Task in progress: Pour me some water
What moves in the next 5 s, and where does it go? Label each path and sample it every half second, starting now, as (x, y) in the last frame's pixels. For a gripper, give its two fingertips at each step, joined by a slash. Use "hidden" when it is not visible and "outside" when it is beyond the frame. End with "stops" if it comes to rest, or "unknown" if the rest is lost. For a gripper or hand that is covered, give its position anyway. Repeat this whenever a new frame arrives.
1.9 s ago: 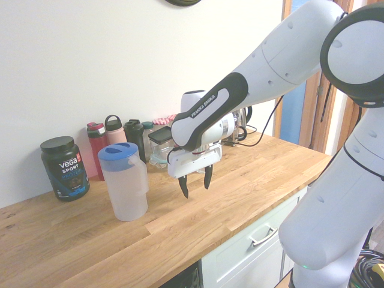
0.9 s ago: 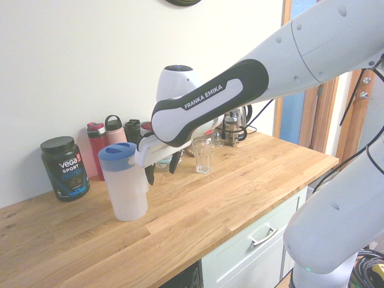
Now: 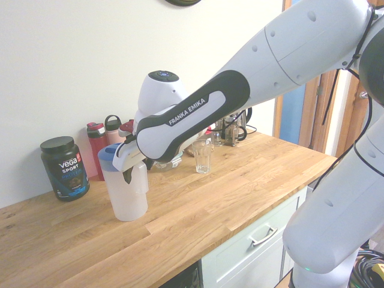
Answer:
translucent pitcher with blue lid: (125, 182) (125, 182) (125, 182) (140, 176) (160, 169) (181, 161) (215, 157) (238, 154) (242, 148) (243, 142) (245, 141)
robot gripper: (128, 184)/(148, 170) (131, 181)/(146, 171) (134, 180)/(141, 175) (150, 173)/(155, 169) (171, 164)/(175, 161) (193, 155)/(198, 152) (228, 149)/(233, 147) (253, 146)/(257, 144) (255, 140)/(260, 138) (255, 134)/(258, 133) (253, 130)/(256, 128)

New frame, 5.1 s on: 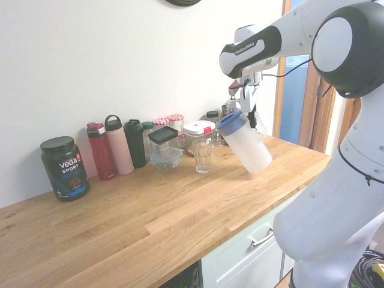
translucent pitcher with blue lid: (245, 141) (245, 142) (240, 141) (239, 140) (237, 138) (237, 137) (238, 134) (239, 130) (237, 126) (233, 127) (231, 129)
robot gripper: (253, 128)/(256, 127) (250, 128)/(253, 127) (243, 128)/(246, 126) (240, 126)/(243, 124) (237, 124)/(240, 122) (236, 122)/(239, 120) (237, 119)/(240, 117) (240, 115)/(244, 114) (245, 112)/(250, 114) (245, 117)/(249, 119) (243, 123)/(248, 122)

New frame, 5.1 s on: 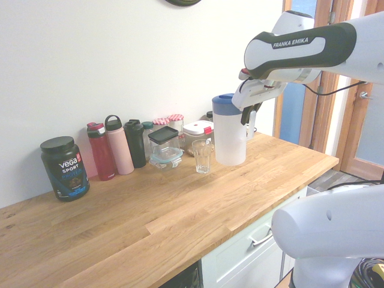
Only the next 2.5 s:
translucent pitcher with blue lid: (231, 130) (194, 152) (156, 166) (130, 178) (122, 180) (124, 179)
robot gripper: (243, 125)/(248, 123) (206, 147)/(211, 145) (167, 164)/(172, 161) (139, 177)/(143, 173) (130, 179)/(133, 175) (131, 178)/(135, 173)

